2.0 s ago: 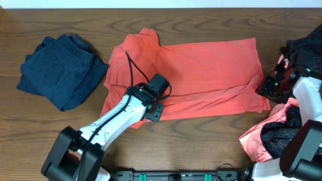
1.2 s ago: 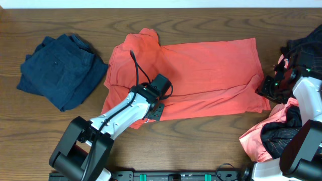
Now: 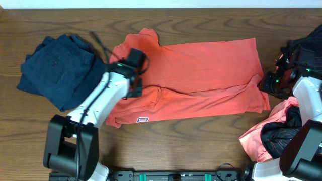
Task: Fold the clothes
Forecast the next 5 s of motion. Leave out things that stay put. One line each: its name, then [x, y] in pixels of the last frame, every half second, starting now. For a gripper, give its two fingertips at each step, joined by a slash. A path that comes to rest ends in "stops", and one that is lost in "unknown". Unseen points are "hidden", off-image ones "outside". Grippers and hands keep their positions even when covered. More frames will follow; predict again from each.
red printed t-shirt: [183, 80] [183, 80] [183, 86] [183, 89] [183, 89] [183, 90] [183, 90] [183, 90] [185, 94] [186, 106] [185, 111]
robot's left gripper: [122, 92]/[131, 92] [124, 112]/[133, 110] [122, 121]/[130, 120] [114, 61]/[136, 59] [121, 44]/[139, 44] [133, 48]/[134, 48] [131, 56]/[132, 56] [131, 60]/[131, 60] [128, 71]/[129, 71] [119, 91]/[120, 91] [118, 114]/[118, 114]
robot's right gripper: [258, 85]/[267, 89] [247, 94]/[253, 96] [256, 112]/[262, 114] [243, 82]/[261, 88] [238, 80]/[256, 85] [241, 69]/[255, 72] [246, 41]/[262, 45] [247, 44]/[255, 46] [264, 53]/[264, 53] [280, 81]/[280, 81] [278, 90]/[283, 92]

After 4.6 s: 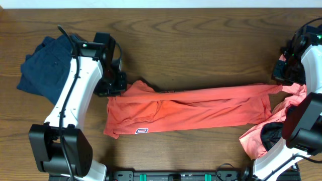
red printed t-shirt: [186, 109] [185, 112] [185, 112] [185, 112] [186, 111] [190, 108] [182, 109] [174, 110] [173, 110] [173, 110] [161, 109]
robot's left gripper: [119, 95]/[120, 95] [117, 116]/[118, 116] [113, 112]/[124, 111] [115, 107]/[125, 105] [114, 107]/[126, 105] [114, 105]/[127, 103] [114, 105]/[127, 103] [114, 105]/[127, 103] [111, 107]/[129, 104] [113, 117]/[131, 113] [120, 118]/[121, 118]
robot's right gripper: [280, 84]/[280, 84] [276, 93]/[284, 95] [267, 97]/[285, 101] [259, 97]/[278, 102] [255, 100]/[262, 102] [266, 88]/[266, 88] [235, 86]/[235, 86] [191, 96]/[201, 95] [206, 95]/[220, 93] [226, 92]/[241, 93] [228, 91]/[243, 92]

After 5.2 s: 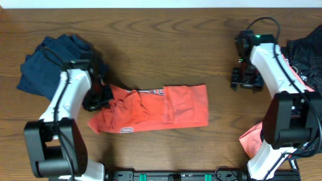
red printed t-shirt: [151, 109] [161, 107] [171, 106] [173, 106] [173, 106] [162, 97] [117, 83] [54, 69] stops
robot's left gripper: [106, 108]/[106, 108] [144, 93]/[145, 92] [184, 104]/[193, 106] [145, 73]/[164, 75] [143, 91]/[162, 90] [154, 96]/[155, 97] [66, 43]/[68, 43] [16, 86]/[35, 67] [68, 59]/[90, 48] [101, 96]/[126, 92] [88, 106]/[116, 104]
robot's right gripper: [238, 90]/[253, 92] [244, 91]/[260, 93] [243, 91]/[259, 93] [236, 90]/[252, 92] [231, 90]/[248, 91] [231, 90]/[248, 92] [231, 90]/[248, 92] [231, 90]/[248, 92] [216, 71]/[237, 74] [229, 75]/[252, 80] [232, 87]/[260, 88]

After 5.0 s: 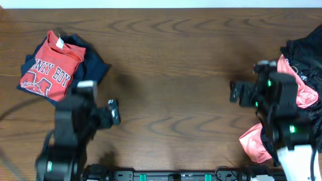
robot's left gripper: [89, 104]/[117, 102] [80, 122]/[109, 121] [80, 122]/[109, 121] [80, 122]/[109, 121] [80, 122]/[109, 121] [80, 122]/[109, 121] [80, 124]/[109, 123] [85, 105]/[112, 103] stops
robot's right gripper: [232, 84]/[259, 85] [234, 121]/[261, 123] [233, 116]/[261, 117] [232, 102]/[261, 98] [229, 103]/[257, 99] stops

